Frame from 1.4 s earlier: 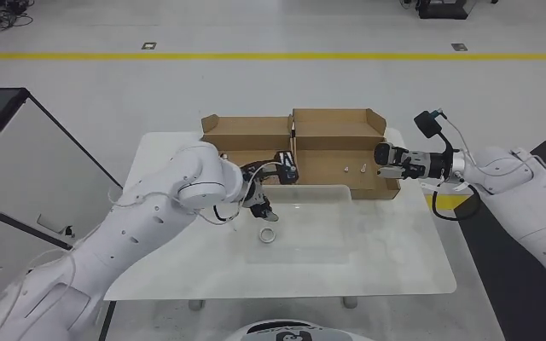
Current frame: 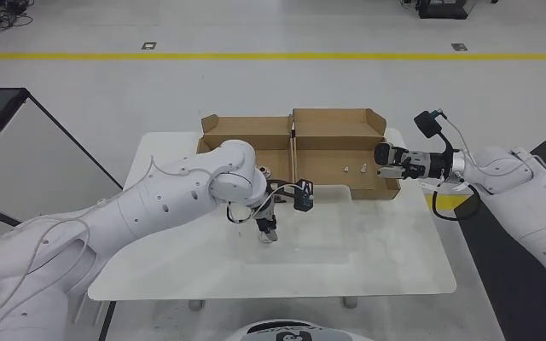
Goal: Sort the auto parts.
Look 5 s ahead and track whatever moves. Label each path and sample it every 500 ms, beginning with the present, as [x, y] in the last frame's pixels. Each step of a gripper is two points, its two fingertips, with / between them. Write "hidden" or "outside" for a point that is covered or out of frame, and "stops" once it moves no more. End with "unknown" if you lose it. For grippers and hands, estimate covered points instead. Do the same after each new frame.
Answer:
silver metal ring: [267, 235] [267, 235] [267, 235] [267, 235] [267, 235] [267, 235] [268, 233] [287, 221] [296, 205] [283, 182] [267, 180]
robot's left gripper: [277, 197]/[273, 243] [277, 214]/[274, 236] [273, 220]/[270, 241] [273, 216]/[270, 236] [270, 216]/[267, 235] [269, 219]/[266, 235] [267, 226]/[266, 231] [288, 214]/[288, 214] [299, 197]/[299, 198] [287, 176]/[287, 177] [274, 173]/[274, 174]

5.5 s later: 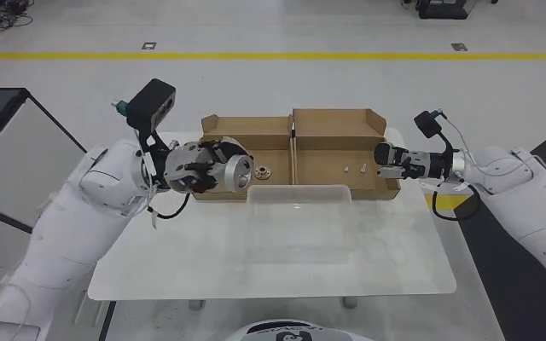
silver metal ring: [239, 173] [154, 157] [180, 163] [170, 164] [160, 164] [180, 170] [129, 154] [129, 153] [175, 149] [221, 145] [259, 140]
robot's left gripper: [251, 161]/[250, 162] [174, 141]/[173, 142] [173, 139]/[172, 140] [204, 153]/[204, 154] [141, 139]/[139, 140] [193, 155]/[193, 156] [147, 138]/[146, 140] [147, 138]/[146, 139] [197, 128]/[196, 129] [254, 121]/[254, 122] [257, 134]/[257, 134]

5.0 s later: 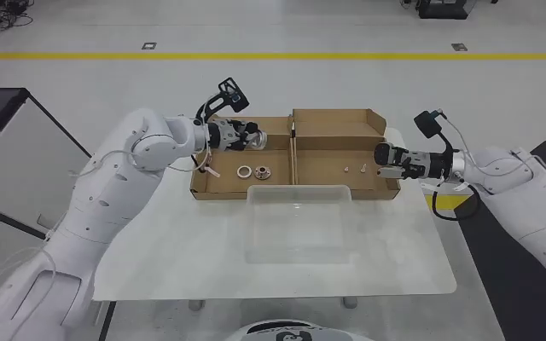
silver metal ring: [259, 140] [241, 132] [226, 142] [224, 150] [224, 151] [224, 151] [224, 151] [223, 159] [224, 170] [224, 173] [223, 175]
robot's left gripper: [257, 134]/[257, 134] [234, 126]/[235, 127] [223, 137]/[223, 137] [222, 147]/[222, 147] [222, 147]/[222, 147] [222, 147]/[222, 147] [222, 147]/[222, 147] [221, 155]/[221, 155] [223, 166]/[223, 166] [222, 169]/[222, 170] [209, 146]/[227, 175]

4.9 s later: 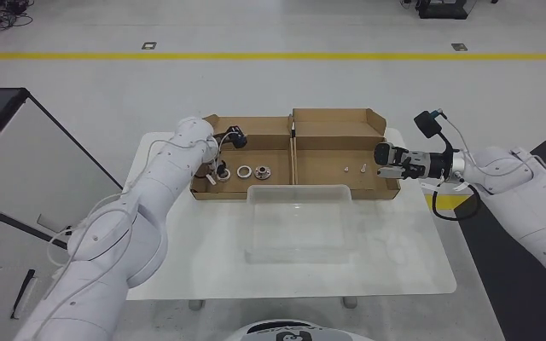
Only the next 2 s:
robot's left gripper: [211, 153]/[226, 177] [224, 131]/[240, 165] [226, 132]/[237, 173] [206, 144]/[219, 195] [206, 145]/[219, 195]

